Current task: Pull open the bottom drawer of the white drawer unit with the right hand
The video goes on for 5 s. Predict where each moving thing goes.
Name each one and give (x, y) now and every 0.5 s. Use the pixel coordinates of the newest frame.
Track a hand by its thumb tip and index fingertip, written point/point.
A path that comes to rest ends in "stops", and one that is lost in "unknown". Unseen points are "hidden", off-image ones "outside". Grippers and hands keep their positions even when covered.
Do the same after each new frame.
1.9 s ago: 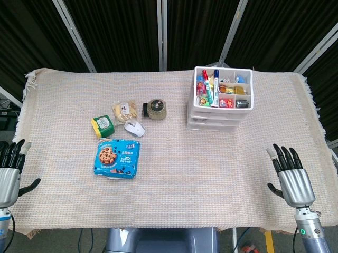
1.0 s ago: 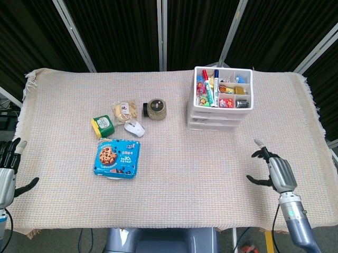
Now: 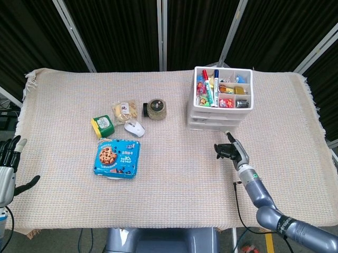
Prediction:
clear plastic bottom drawer: (213, 119) (213, 119) (213, 119) (213, 119) (211, 118) (208, 119) (207, 123) stops
small green and black key fob: hidden hidden hidden hidden hidden (199, 120) (198, 126) stops
right robot hand: (215, 144)/(225, 131) (211, 141)/(220, 129) (209, 137)/(217, 125) (205, 133)/(214, 124) (204, 132)/(211, 123) (201, 135)/(208, 127) (200, 144)/(207, 135) (201, 152)/(208, 134) (206, 156)/(211, 135) (212, 155)/(214, 135) (215, 150)/(219, 132)

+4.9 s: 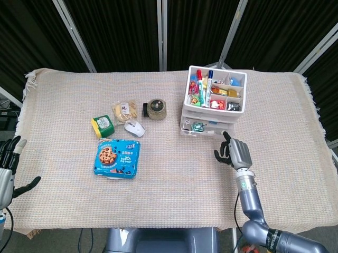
clear plastic bottom drawer: (208, 124) (207, 127) (206, 131) (205, 134) stops
small green and black key fob: (198, 127) (197, 132) (196, 137) (195, 140) stops
left robot hand: (40, 177)/(26, 140) (41, 177)/(26, 140) (41, 177)/(26, 140) (41, 177)/(26, 140) (40, 177)/(26, 140) (39, 177)/(23, 140) (36, 176)/(20, 139) (36, 175)/(20, 138) (35, 173)/(18, 136) (36, 172)/(20, 135) (36, 171)/(20, 134)
right robot hand: (215, 150)/(219, 131) (215, 150)/(218, 134) (215, 153)/(218, 139) (213, 158)/(216, 144) (210, 163)/(212, 139) (207, 162)/(209, 141) (204, 147)/(201, 124) (202, 146)/(199, 127) (200, 143)/(195, 126) stops

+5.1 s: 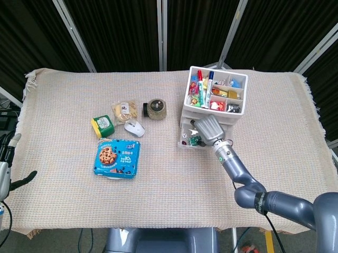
small green and black key fob: (195, 141) (196, 140) (195, 141) (191, 142) (189, 141) (190, 141) (189, 142) (188, 141) (192, 134) (215, 130) (251, 138)
right robot hand: (199, 142)/(193, 126) (203, 144)/(194, 127) (204, 145)/(194, 128) (198, 146)/(190, 132) (196, 145)/(189, 132) (197, 145)/(189, 132) (196, 146)/(188, 134) (195, 145)/(187, 133) (199, 138)/(192, 126) (222, 135)/(219, 123) (257, 145)/(257, 134)

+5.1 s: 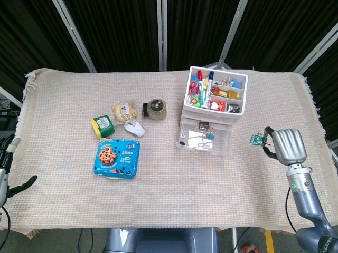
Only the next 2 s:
small green and black key fob: (258, 140) (257, 158) (252, 161) stops
left robot hand: (36, 176)/(20, 139) (39, 176)/(24, 139) (39, 177)/(24, 140) (39, 178)/(26, 141) (40, 178)/(28, 141)
right robot hand: (264, 147)/(265, 137) (264, 164)/(263, 155) (269, 168)/(269, 145) (276, 173)/(280, 139) (277, 178)/(280, 142)

